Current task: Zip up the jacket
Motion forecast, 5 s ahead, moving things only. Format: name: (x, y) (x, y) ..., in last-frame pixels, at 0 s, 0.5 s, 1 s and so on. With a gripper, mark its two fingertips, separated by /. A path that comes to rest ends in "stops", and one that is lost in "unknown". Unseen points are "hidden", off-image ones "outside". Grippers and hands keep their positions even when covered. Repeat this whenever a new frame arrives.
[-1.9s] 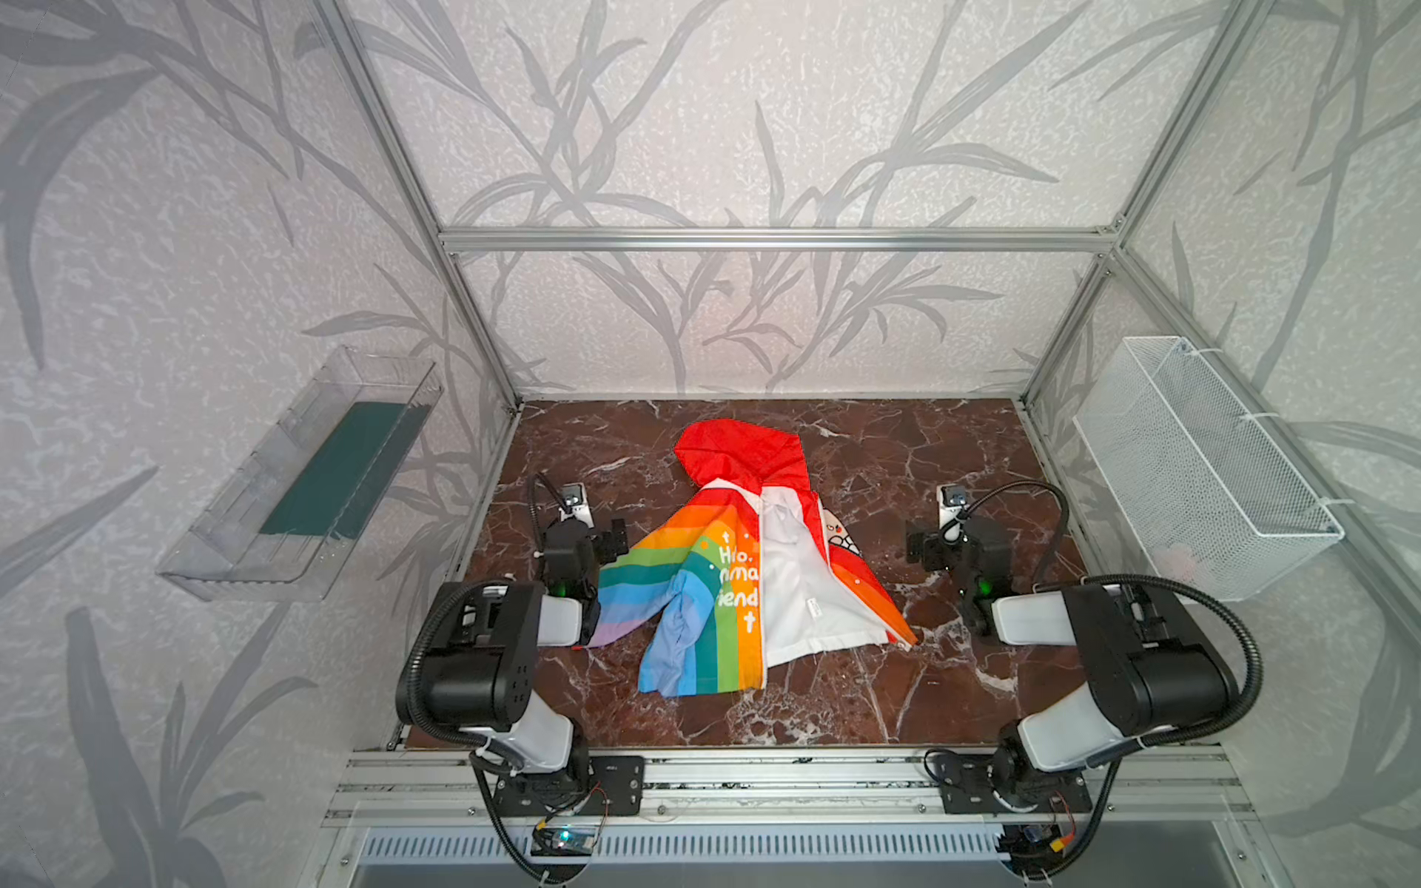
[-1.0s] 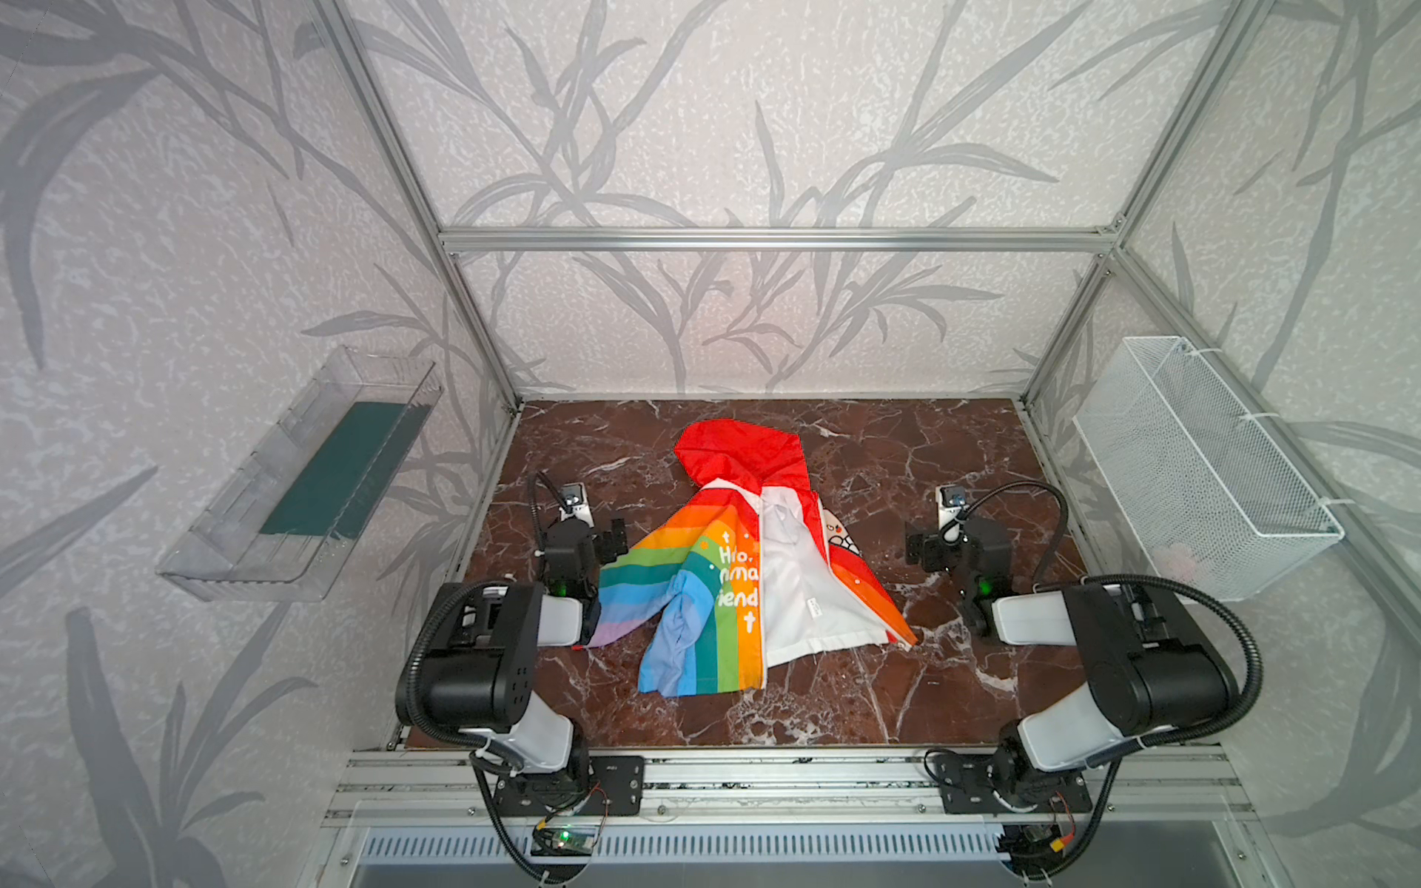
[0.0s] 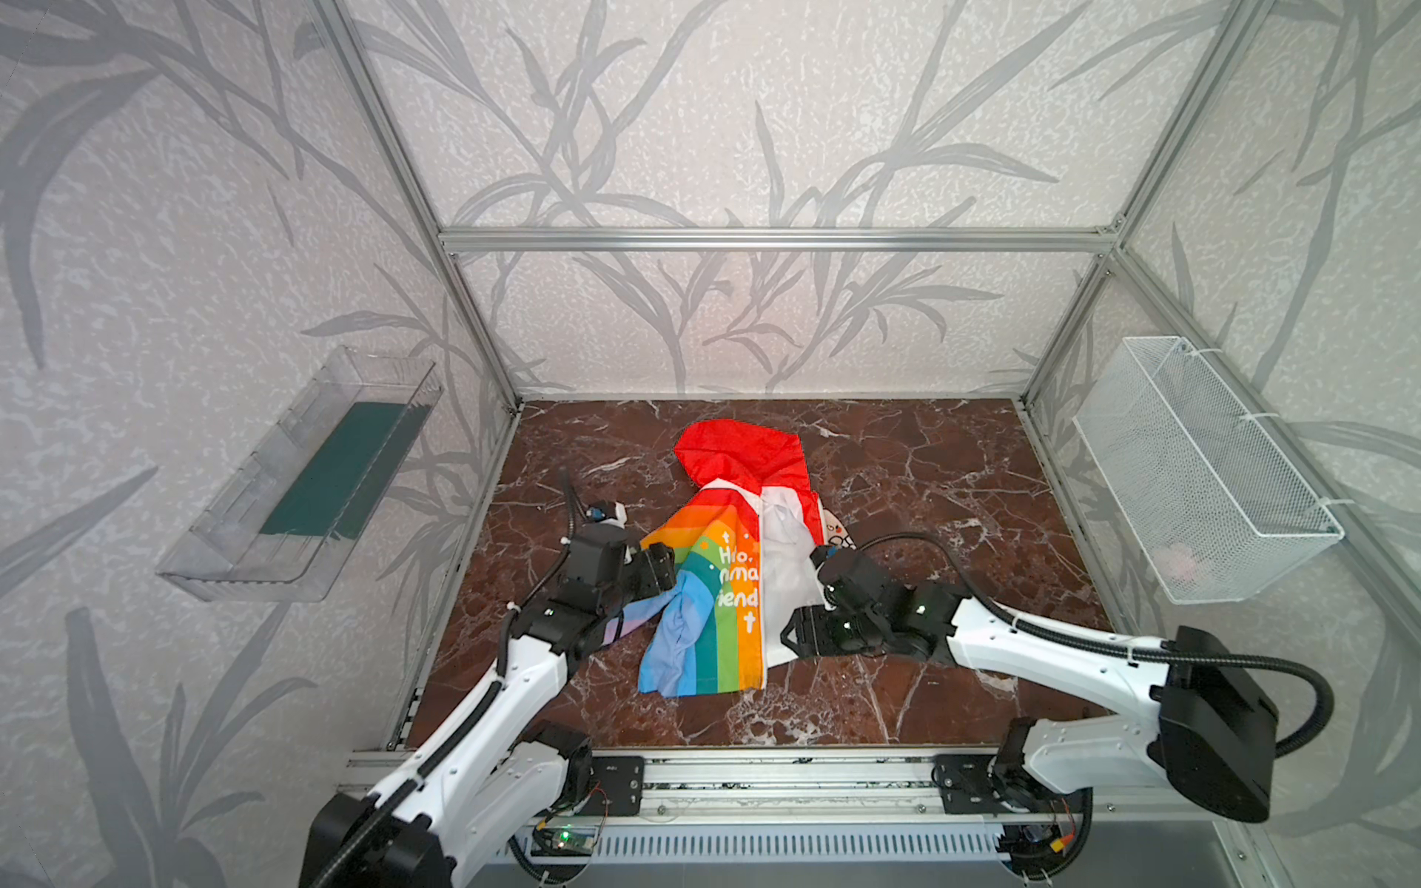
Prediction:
robot's left gripper: (630, 564)/(673, 553) (643, 619)/(682, 603) (648, 632)/(686, 617) (647, 635)/(685, 619) (648, 632)/(686, 615) (700, 630)/(733, 609) (723, 621)/(754, 597) (736, 611)/(762, 584) (713, 602)/(732, 574) (710, 593)/(713, 589) (717, 590)/(719, 587)
robot's right gripper: (784, 637)/(814, 635) (754, 654)/(781, 658) (735, 647)/(758, 655) (741, 649)/(758, 656) (747, 653)/(748, 654) (737, 608)/(738, 609) (724, 575)/(724, 576) (735, 581)/(735, 581) (749, 593)/(749, 593) (754, 585)/(754, 586) (736, 574)/(736, 574)

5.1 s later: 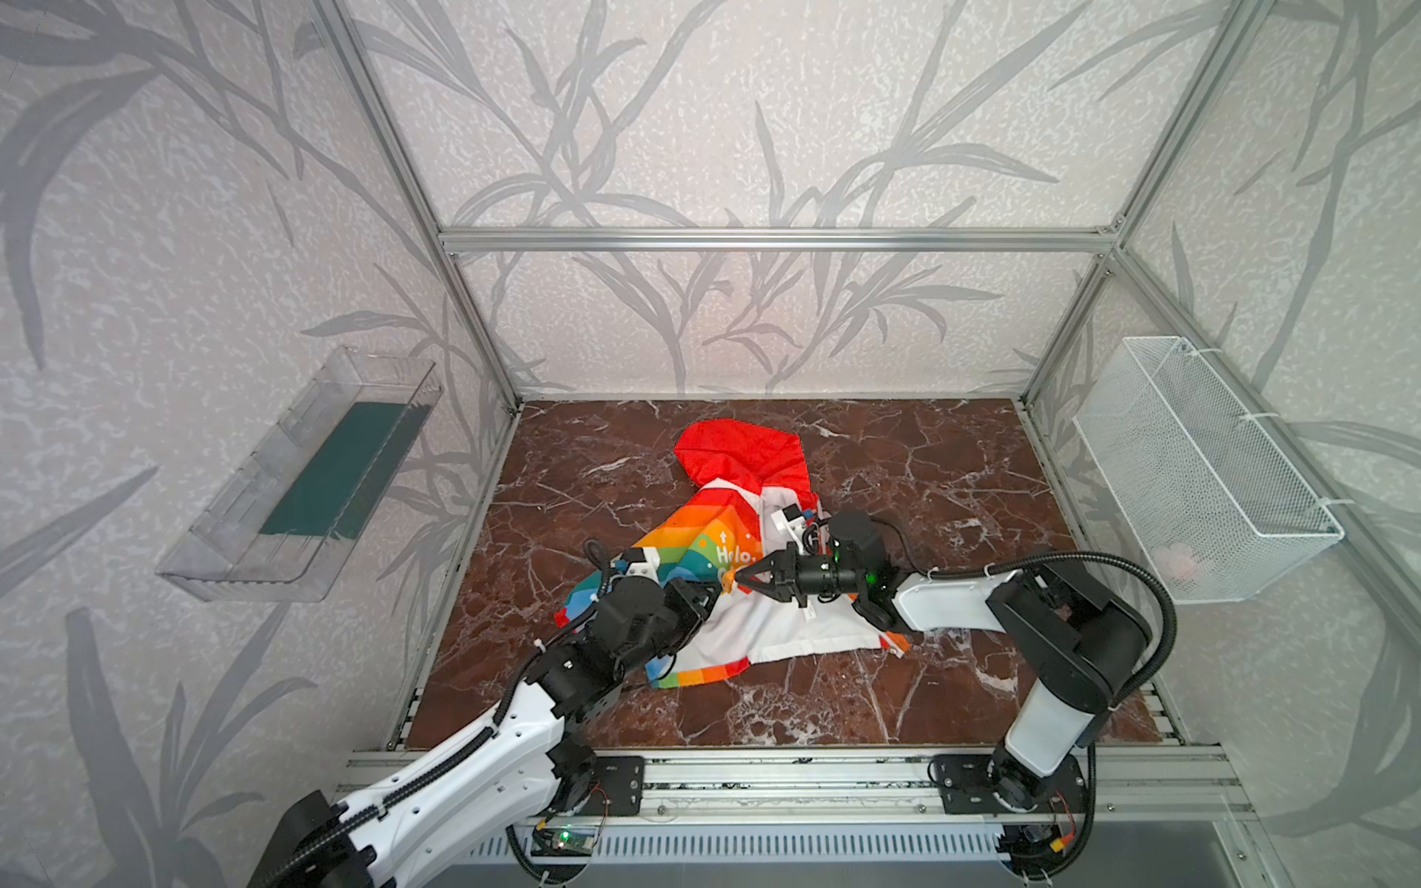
rainbow jacket with red hood: (737, 562) (737, 562) (737, 562) (737, 562) (737, 562) (737, 562) (738, 560) (739, 557) (739, 552) (732, 547) (719, 530)
robot's left gripper: (716, 591)/(720, 586) (714, 594)/(725, 579) (716, 598)/(728, 581) (721, 591)/(721, 590) (719, 595)/(720, 594) (720, 595)/(720, 595) (720, 593)/(721, 593) (727, 582)/(727, 581) (731, 545)/(731, 544) (724, 527)/(724, 526) (732, 484)/(732, 484)
robot's right gripper: (736, 577)/(736, 578) (735, 581)/(736, 582) (730, 583)/(730, 583) (729, 584)/(736, 589) (835, 604)/(861, 608) (907, 641)/(923, 643) (891, 642)/(906, 643) (883, 631)/(884, 631) (845, 584)/(846, 584) (797, 527)/(798, 527) (797, 490)/(798, 490)

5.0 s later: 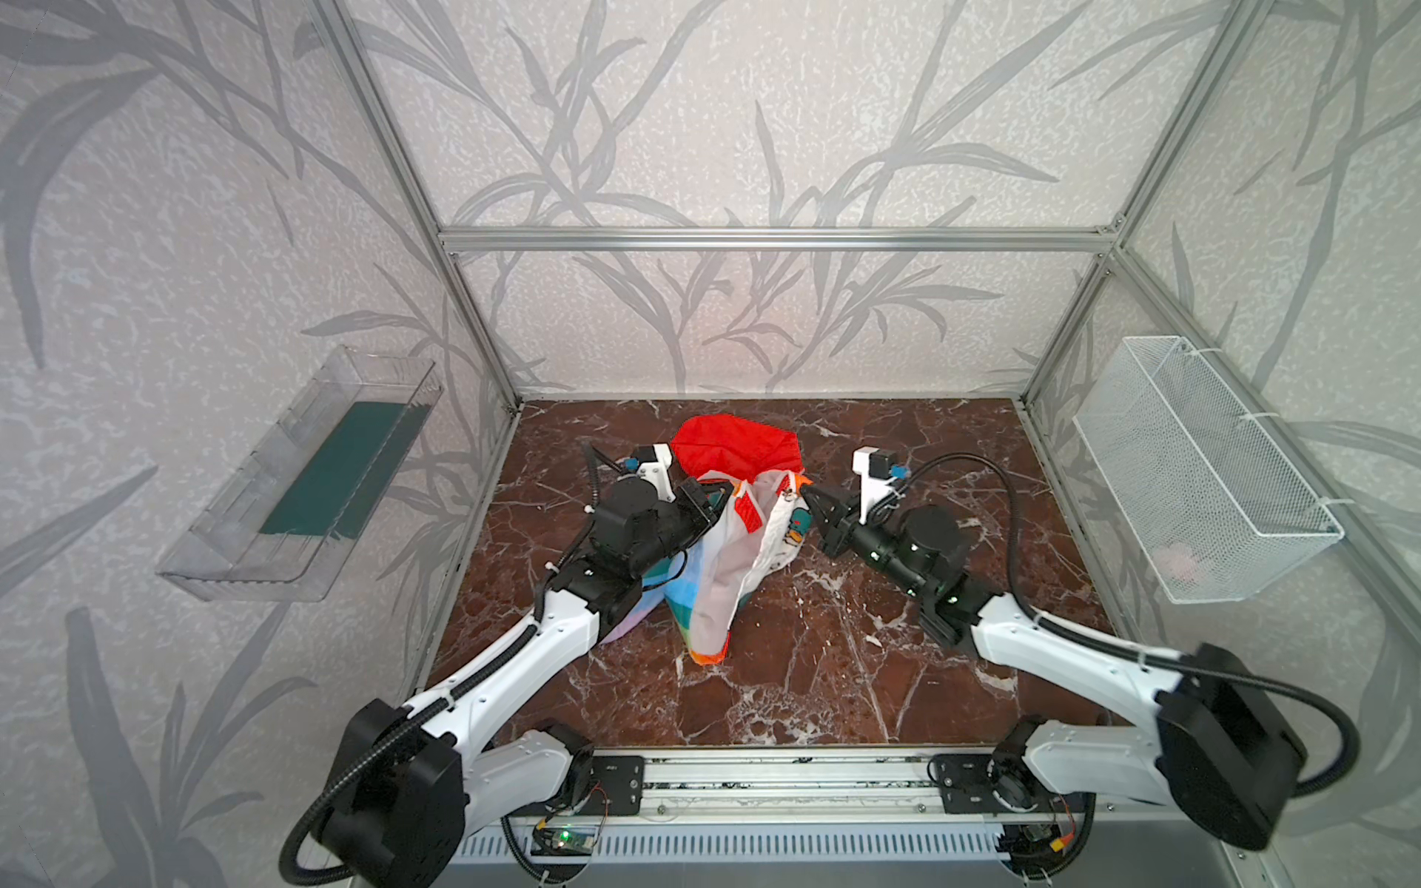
robot's left gripper: (730, 486)/(730, 486) (731, 450)/(731, 450) (729, 425)/(729, 426) (733, 424)/(734, 425) (745, 422)/(746, 423) stops
robot's right gripper: (801, 488)/(802, 488) (787, 440)/(787, 439) (784, 441)/(784, 441) (774, 439)/(774, 438) (769, 440)/(769, 440) (778, 434)/(778, 434) stops

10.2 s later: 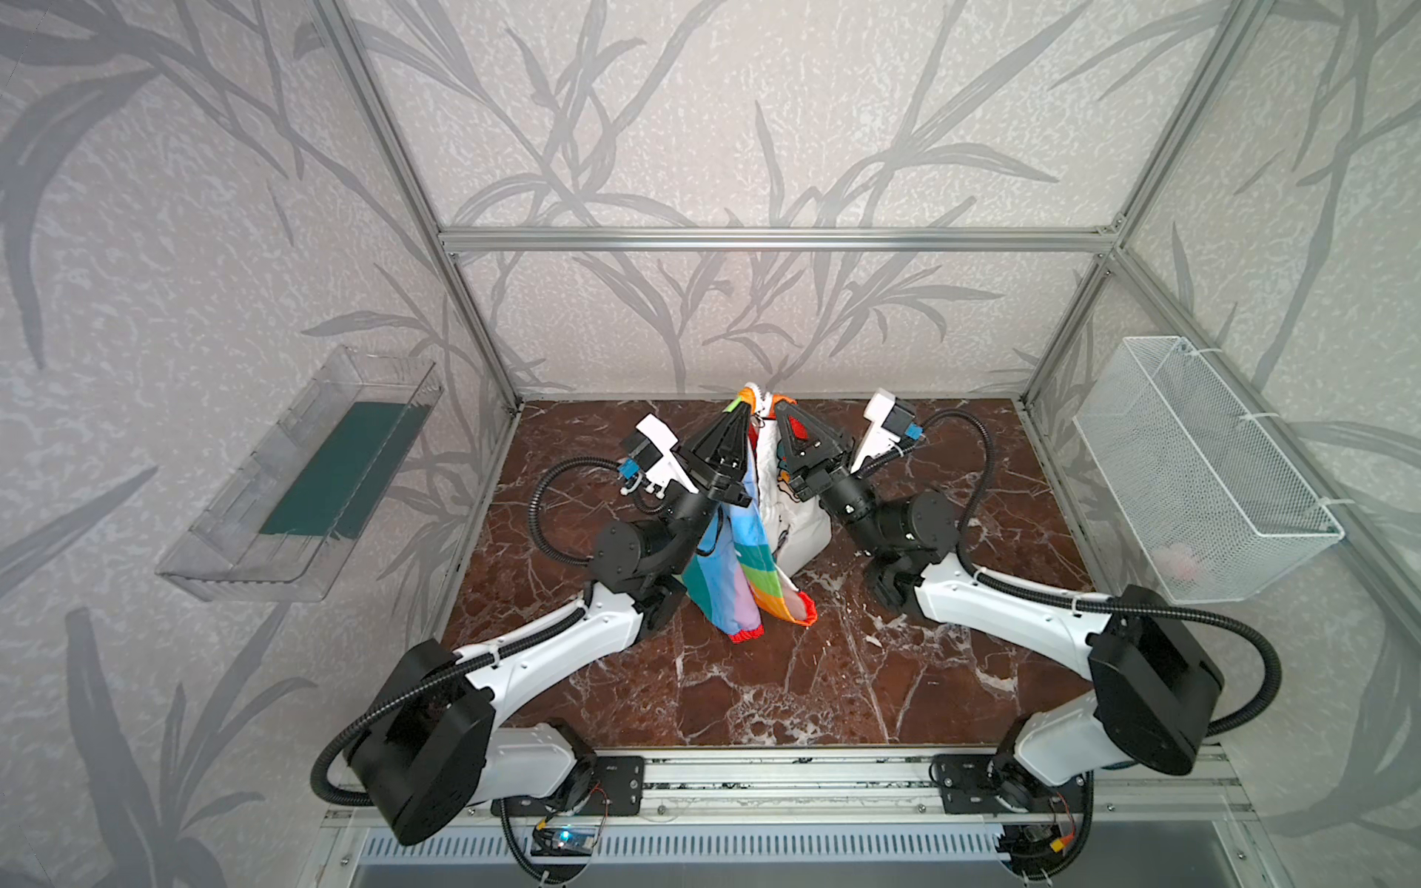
rainbow jacket with red hood: (755, 522) (755, 522) (764, 558) stops
robot's left gripper: (748, 405)/(749, 406) (753, 408)/(754, 409) (786, 471)/(787, 471) stops
robot's right gripper: (781, 402)/(781, 401) (783, 396)/(784, 396) (794, 457)/(794, 457) (806, 477)/(808, 477) (812, 494)/(822, 495) (827, 518)/(848, 511) (821, 545)/(853, 501) (798, 520)/(822, 468) (793, 497)/(819, 447) (792, 501)/(811, 459) (799, 491)/(817, 457)

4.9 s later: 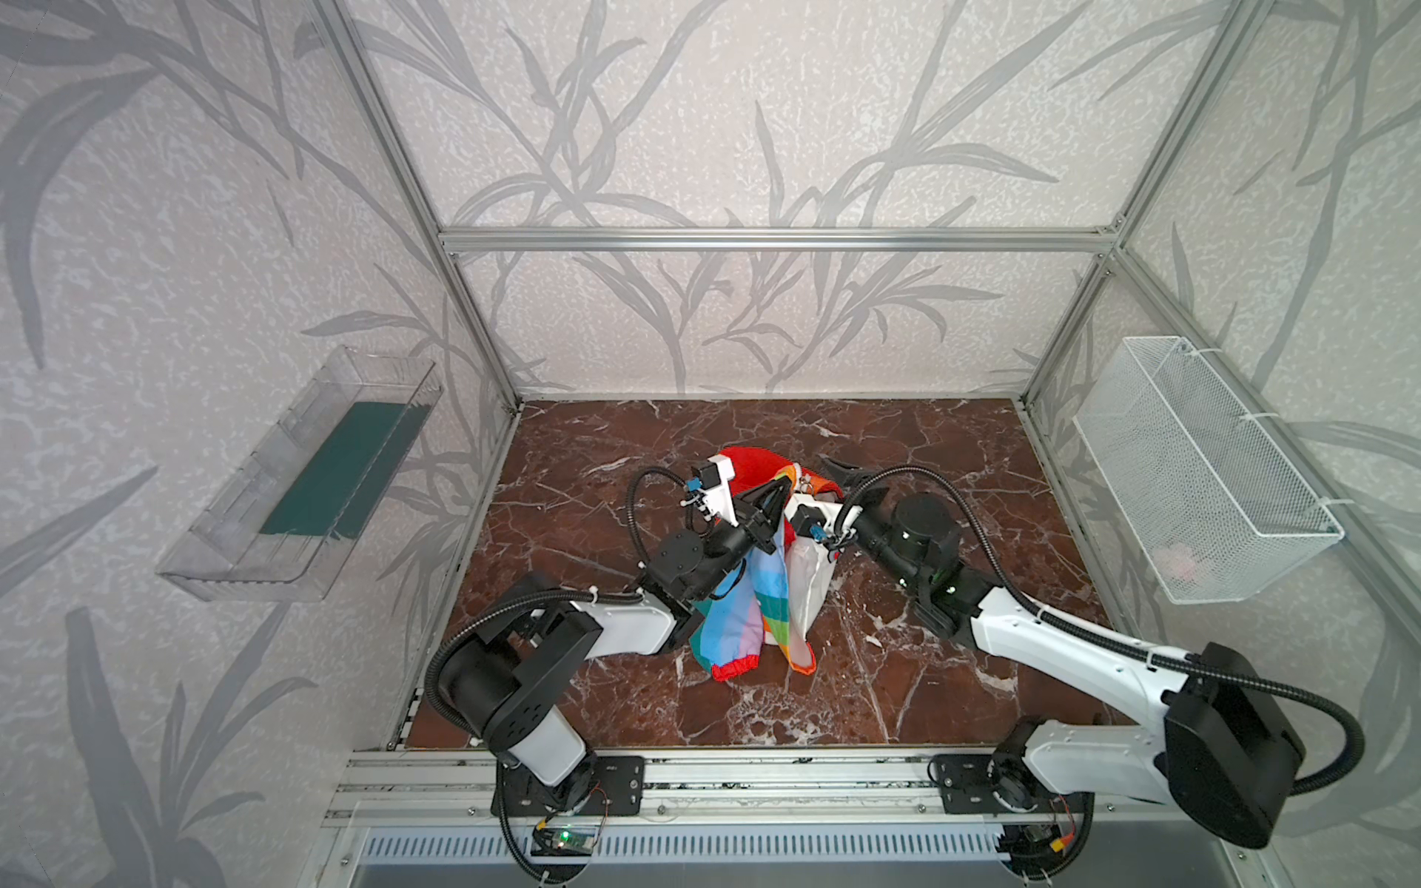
rainbow jacket with red hood: (766, 562) (766, 562) (766, 562) (767, 562) (768, 562) (768, 562) (766, 561) (775, 526) (825, 452) (849, 530) (844, 541)
robot's left gripper: (789, 480)/(789, 480) (789, 479)/(790, 479) (789, 479)/(790, 479) (790, 479)/(790, 480) (791, 481)/(793, 481) (791, 486)/(791, 486) (778, 513)/(779, 514) (741, 439)/(742, 440) (736, 428)/(737, 428) (699, 536)/(699, 537) (673, 519)/(703, 537)
robot's right gripper: (798, 492)/(817, 457) (800, 493)/(812, 470) (804, 492)/(808, 484) (805, 490)/(806, 489) (819, 481)/(819, 479) (819, 474)/(820, 473) (822, 463)/(822, 462) (844, 405)/(845, 404) (906, 400)/(907, 399) (886, 532)/(888, 532) (908, 530)/(951, 538)

